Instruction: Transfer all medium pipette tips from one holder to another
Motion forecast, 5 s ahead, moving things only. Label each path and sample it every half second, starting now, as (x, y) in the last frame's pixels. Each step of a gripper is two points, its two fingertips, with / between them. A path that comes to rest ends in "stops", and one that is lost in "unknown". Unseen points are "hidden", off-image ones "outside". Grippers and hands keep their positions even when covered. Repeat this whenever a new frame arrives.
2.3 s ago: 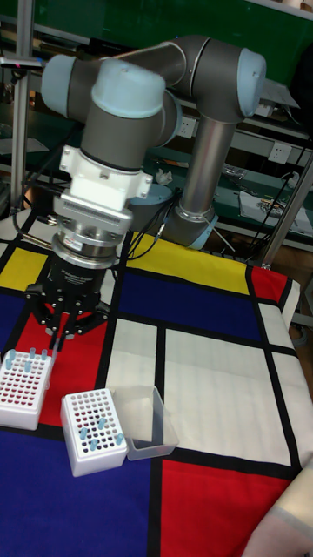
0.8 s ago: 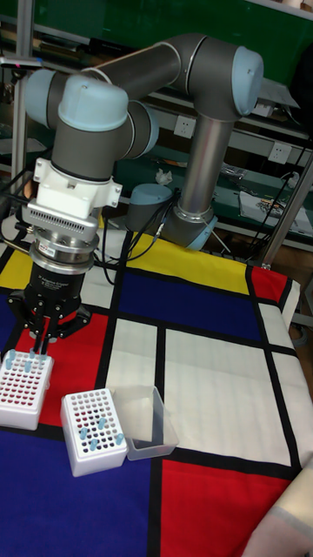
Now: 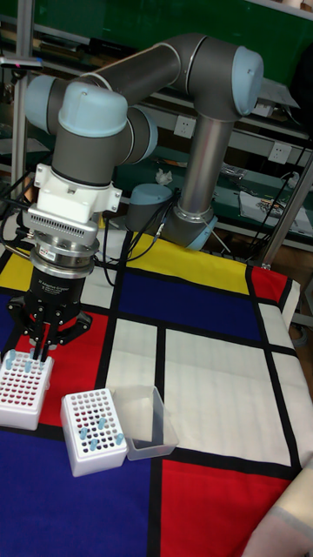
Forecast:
blue pipette tip: (41, 361) (41, 358) (40, 357) (39, 357) (39, 360) (39, 362) (39, 363) (37, 366) (31, 376) (25, 386) (20, 413)
white pipette tip holder with clear lid: (23, 389) (23, 389) (23, 389) (23, 389) (23, 389) (23, 388) (23, 384) (24, 380) (25, 378) stops
black two-finger gripper: (36, 360)/(44, 362) (35, 358)/(43, 359) (34, 355)/(42, 357) (34, 355)/(42, 357) (34, 358)/(42, 360) (34, 361)/(43, 363) (35, 363)/(43, 366) (34, 364)/(43, 367) (33, 361)/(43, 364) (31, 359)/(44, 362) (29, 366)/(40, 368)

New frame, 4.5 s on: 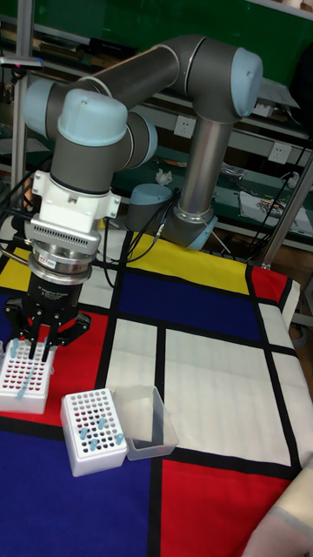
blue pipette tip: (25, 386) (20, 413) (15, 439) (14, 444) stops
black two-finger gripper: (31, 359)/(44, 362) (29, 366)/(40, 368) (26, 373)/(36, 375) (20, 392)/(31, 393) (13, 414)/(25, 415) (6, 436)/(19, 437) (7, 436)/(20, 437) (8, 436)/(22, 437) (11, 434)/(24, 435) (11, 432)/(24, 432) (9, 430)/(22, 431)

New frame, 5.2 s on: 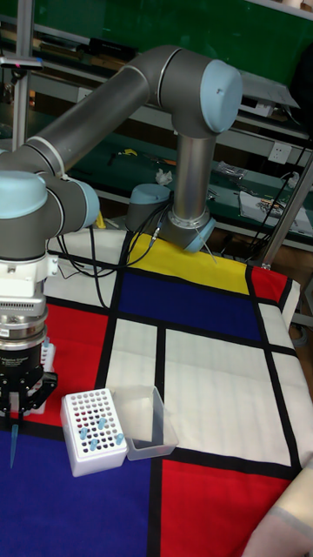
blue pipette tip: (14, 444) (14, 444) (13, 445) (10, 445) (5, 442) (2, 436) (0, 433) hidden hidden hidden hidden
black two-finger gripper: (8, 429)/(21, 430) (8, 430)/(21, 430) (8, 430)/(19, 430) (6, 429)/(17, 430) (2, 425)/(10, 426) (1, 421)/(5, 423) (0, 414)/(2, 416) (0, 407)/(1, 409) outside outside outside

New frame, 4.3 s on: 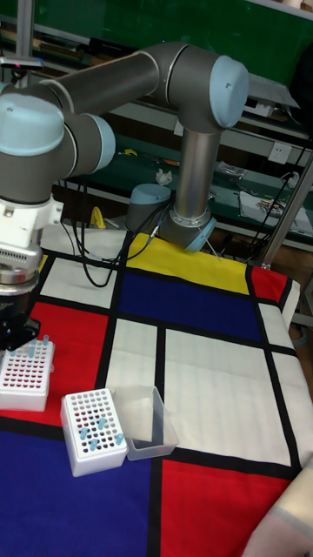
blue pipette tip: hidden hidden hidden (1, 343) (2, 347) (4, 351) (4, 353) hidden hidden hidden hidden
black two-finger gripper: outside outside outside (0, 335)/(5, 336) (1, 339)/(7, 339) (2, 343)/(9, 343) (2, 344)/(9, 345) (1, 341)/(5, 342) (0, 338)/(1, 340) (0, 340)/(2, 341) (0, 344)/(4, 345)

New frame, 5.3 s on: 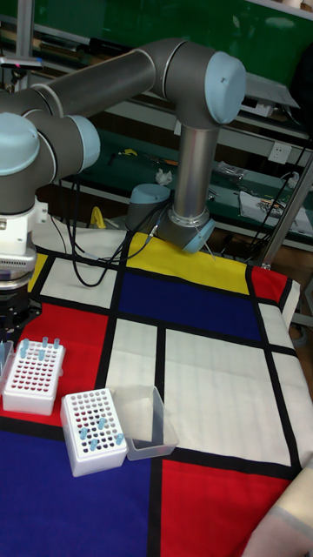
white pipette tip holder with clear lid: (30, 377) (30, 377) (30, 377) (30, 377) (30, 377) (30, 377) (30, 377) (32, 366) (34, 351) (35, 346) (34, 347)

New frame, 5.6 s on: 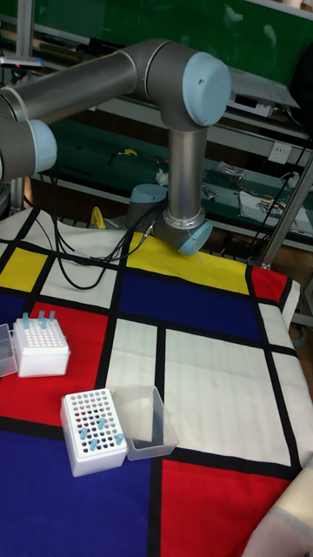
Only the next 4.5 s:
white pipette tip holder with clear lid: (34, 349) (33, 348) (33, 349) (34, 354) (35, 360) stops

